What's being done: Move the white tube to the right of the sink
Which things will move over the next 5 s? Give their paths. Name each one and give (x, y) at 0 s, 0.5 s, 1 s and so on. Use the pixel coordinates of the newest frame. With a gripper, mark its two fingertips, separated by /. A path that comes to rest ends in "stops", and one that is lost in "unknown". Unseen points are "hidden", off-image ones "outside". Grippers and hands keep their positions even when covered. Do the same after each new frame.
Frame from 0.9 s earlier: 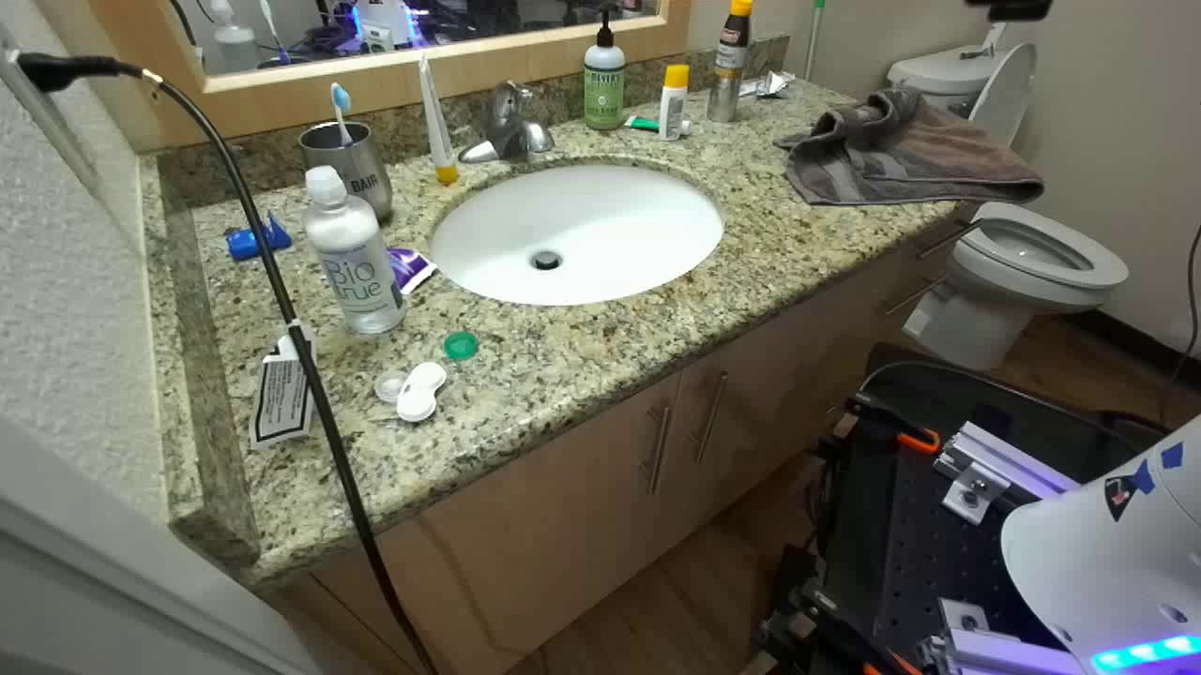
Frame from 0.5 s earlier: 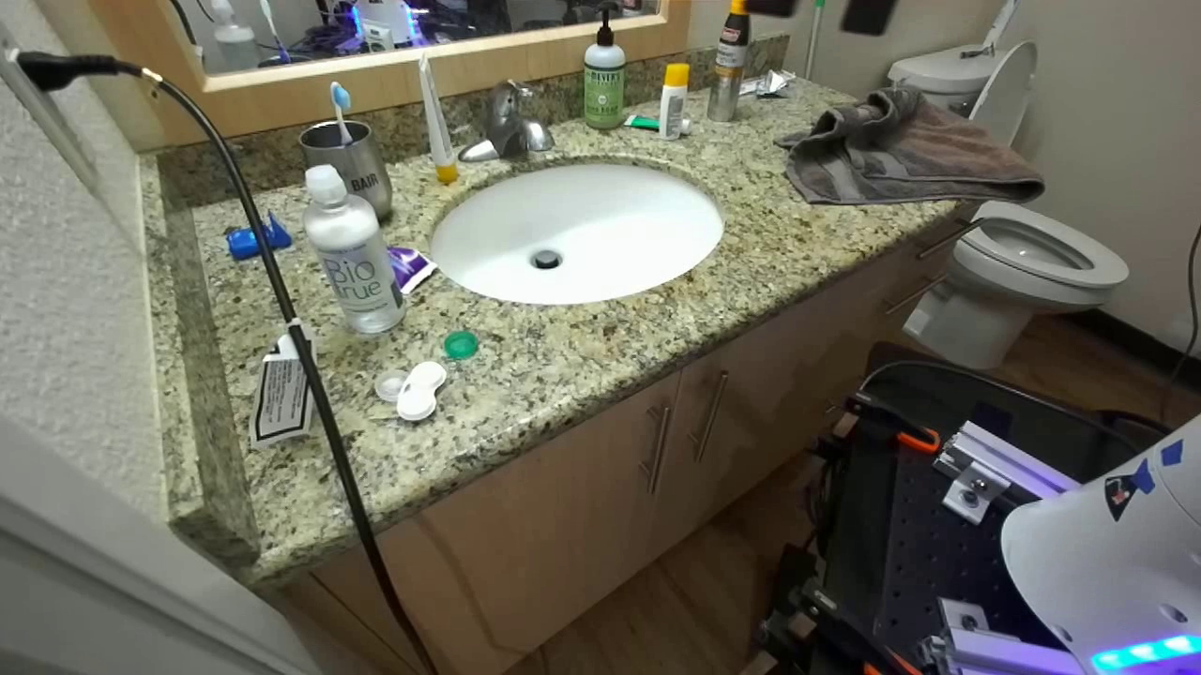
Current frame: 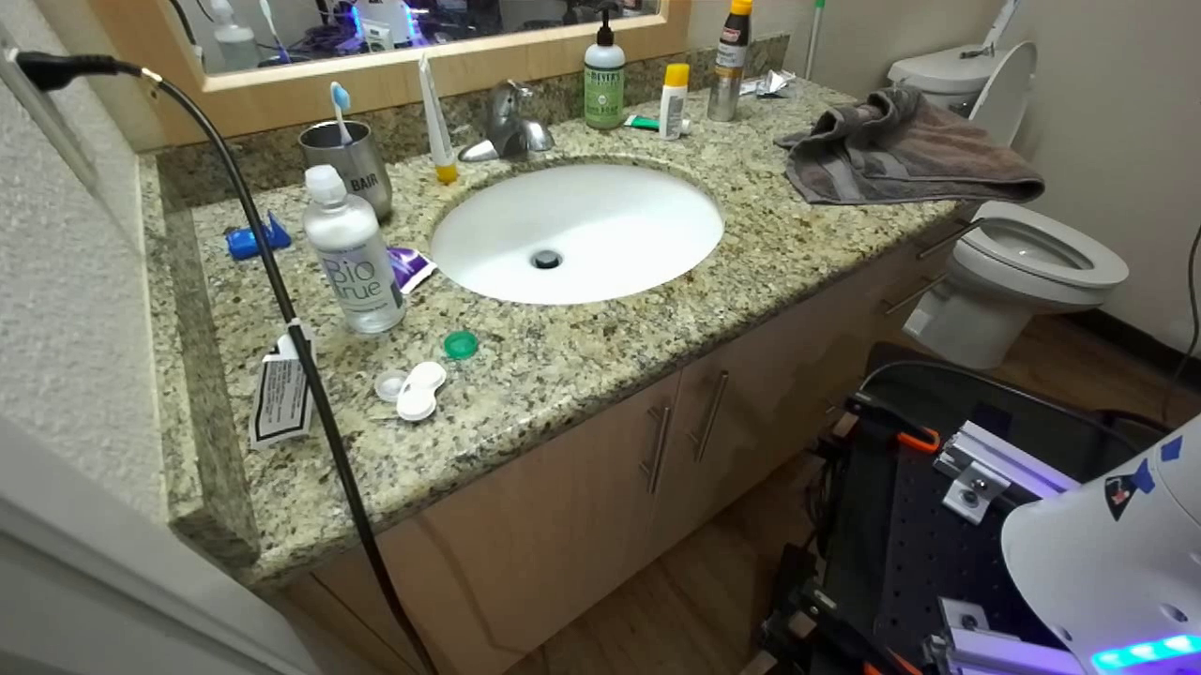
black robot gripper: outside outside outside outside outside outside (398, 54)/(478, 73) (400, 60)/(475, 75) (401, 71)/(468, 85) (413, 81)/(459, 90) (429, 87)/(446, 93)

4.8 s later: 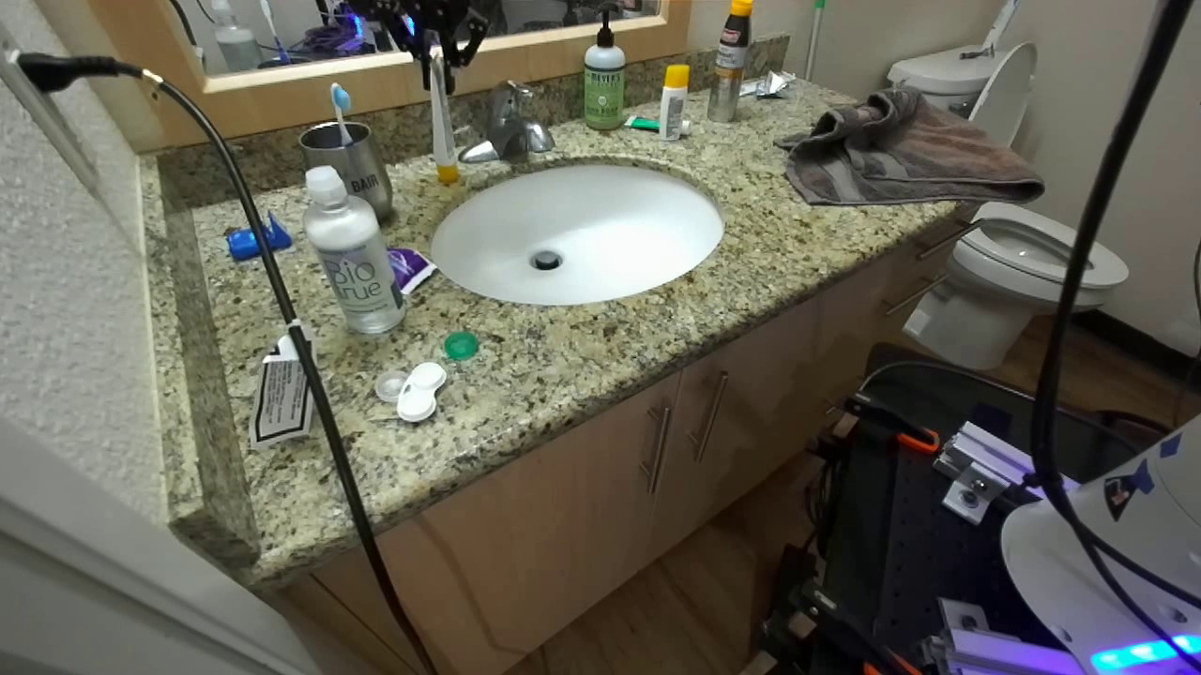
white tube with yellow cap: (443, 118) (434, 116) (458, 43) (573, 8) (681, 18) (713, 28) (719, 43) (720, 62) (721, 81) (727, 84) (734, 88)
black robot gripper: (428, 88)/(450, 94) (430, 86)/(440, 92) outside outside outside outside outside outside (726, 53)/(730, 60) (730, 60)/(736, 69) (734, 69)/(743, 79)

